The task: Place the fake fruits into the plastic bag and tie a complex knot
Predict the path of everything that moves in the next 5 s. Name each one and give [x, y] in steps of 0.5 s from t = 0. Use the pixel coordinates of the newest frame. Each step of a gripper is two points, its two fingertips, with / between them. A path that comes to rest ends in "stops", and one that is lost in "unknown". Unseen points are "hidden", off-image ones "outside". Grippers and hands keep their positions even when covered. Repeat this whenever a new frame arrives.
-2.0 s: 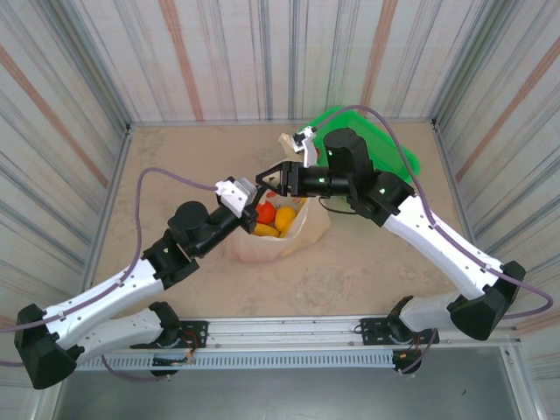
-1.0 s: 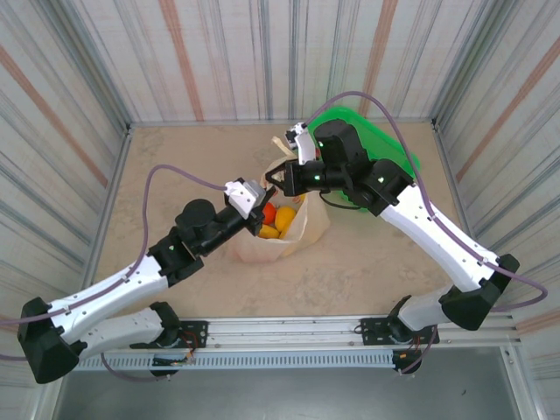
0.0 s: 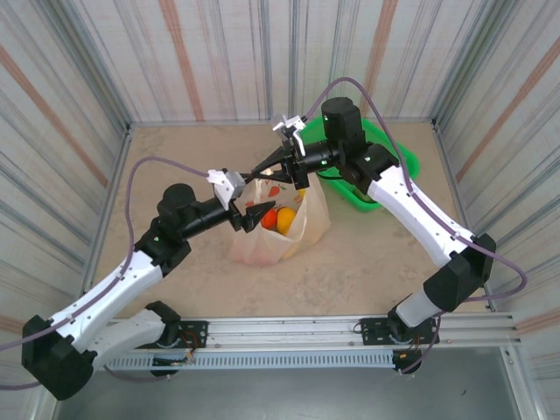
robot's left gripper: [255, 177]/[273, 202] [267, 186]/[274, 198] [265, 185]/[272, 196] [265, 186]/[273, 197] [267, 191]/[267, 191] stops
robot's right gripper: [254, 175]/[254, 175] [256, 177]/[256, 177] [257, 177]/[257, 177] [257, 169]/[257, 169] [264, 173]/[264, 154] [296, 183]/[307, 147] [297, 169]/[301, 141] [286, 169]/[287, 148] [287, 182]/[286, 160] [290, 187]/[288, 163] [285, 181]/[286, 161]

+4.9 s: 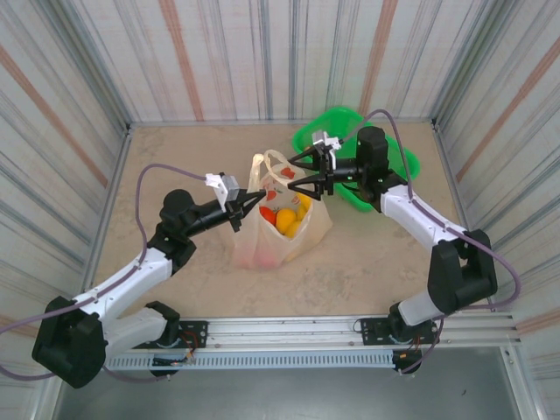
translucent plastic bag of fake fruits: [282, 219] [280, 218] [279, 218] [275, 222] [273, 228] [274, 229] stops
robot's left gripper: [264, 193]/[264, 193] [264, 192]/[264, 192] [263, 191]/[263, 191] [266, 179]/[266, 179] [278, 194]/[279, 196] [276, 193]/[281, 202] [263, 190]/[274, 205] [263, 191]/[270, 200] [267, 197]/[267, 198] [264, 197]/[264, 197] [267, 201]/[267, 201]
robot's right gripper: [288, 186]/[289, 163] [283, 171]/[284, 165] [283, 168]/[283, 168] [287, 186]/[287, 186] [286, 189]/[286, 189] [282, 190]/[282, 190] [274, 193]/[274, 193] [269, 200]/[269, 200] [270, 197]/[270, 197] [280, 199]/[284, 172] [259, 169]/[264, 146]

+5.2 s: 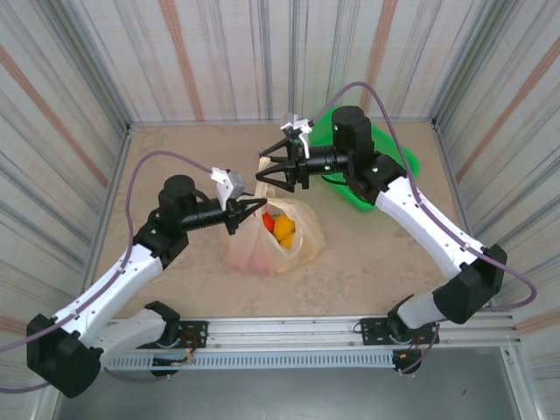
translucent plastic bag of fake fruits: [274, 233] [274, 235] [274, 236] [274, 236] [274, 236] [273, 236] [273, 237] [271, 237] [272, 241] [272, 245] [272, 247]
robot's right gripper: [257, 177]/[261, 158] [262, 171]/[262, 171] [273, 219]/[273, 219] [273, 215]/[273, 215] [272, 212]/[272, 212] [274, 216]/[274, 216] [271, 224]/[271, 224] [272, 229]/[272, 229] [289, 219]/[290, 198] [282, 209]/[279, 191] [271, 221]/[269, 211]

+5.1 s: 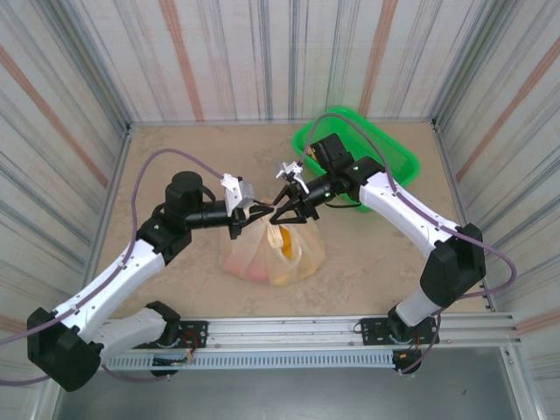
robot's left gripper: [272, 209]/[272, 209] [271, 209]/[271, 209] [265, 199]/[271, 218] [253, 209]/[262, 232] [265, 233]/[265, 233] [261, 236]/[261, 236] [261, 239]/[261, 239] [254, 227]/[262, 250] [250, 216]/[254, 234] [254, 203]/[254, 220] [241, 224]/[247, 237]
robot's right gripper: [271, 222]/[269, 213] [270, 227]/[268, 219] [268, 223]/[268, 223] [272, 220]/[272, 220] [273, 220]/[273, 220] [277, 215]/[277, 215] [269, 203]/[269, 203] [260, 209]/[260, 209] [263, 208]/[263, 208] stops

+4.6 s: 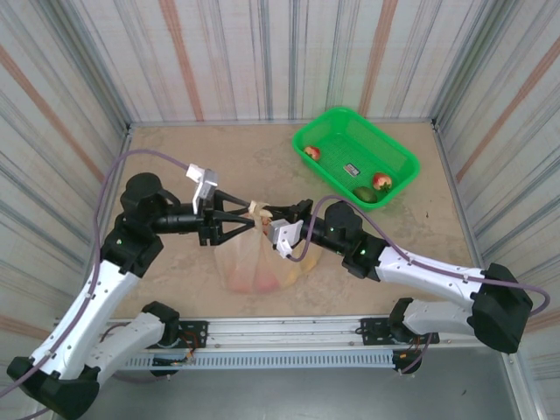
translucent plastic bag of fake fruits: [265, 253] [265, 252] [264, 251] [266, 250] [269, 247] [272, 247] [272, 248] [271, 246] [269, 243] [264, 240] [258, 239]
robot's left gripper: [252, 208]/[253, 223] [239, 226]/[246, 238] [222, 203]/[233, 209] [239, 214]/[245, 228] [214, 208]/[230, 219] [266, 196]/[275, 208] [271, 194]/[278, 209] [277, 206]/[277, 206] [269, 199]/[269, 199] [257, 189]/[257, 189] [253, 190]/[253, 190]
robot's right gripper: [265, 209]/[265, 209] [266, 211]/[266, 211] [266, 211]/[266, 211] [269, 205]/[269, 205] [271, 203]/[271, 203] [274, 201]/[274, 201] [274, 201]/[274, 201] [273, 200]/[273, 199] [275, 206]/[278, 194] [289, 202]/[293, 193] [270, 210]/[277, 204]

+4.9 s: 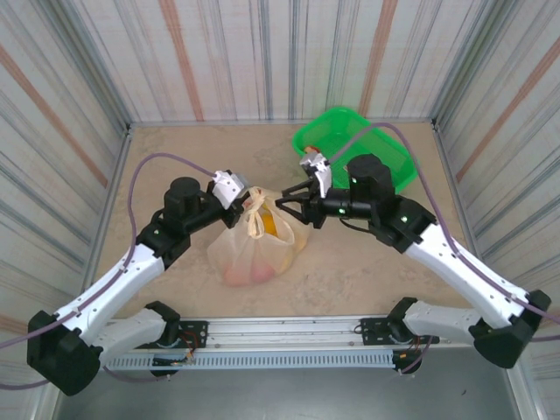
translucent plastic bag of fake fruits: [258, 239] [258, 239] [258, 239] [258, 239] [258, 239] [258, 239] [258, 239] [258, 240] [259, 240] [264, 245] [275, 234]
robot's left gripper: [254, 190]/[254, 190] [254, 190]/[254, 190] [255, 190]/[255, 190] [255, 190]/[255, 190] [255, 191]/[255, 191] [254, 190]/[254, 190] [248, 185]/[248, 185] [245, 188]/[245, 188] [247, 201]/[247, 201] [250, 211]/[250, 211] [256, 203]/[257, 203]
robot's right gripper: [277, 204]/[284, 195] [262, 223]/[268, 221] [257, 228]/[265, 227] [257, 225]/[263, 223] [257, 230]/[260, 230] [253, 229]/[256, 228] [279, 225]/[279, 225] [287, 226]/[287, 226] [292, 222]/[292, 222] [296, 208]/[296, 208] [300, 190]/[300, 190]

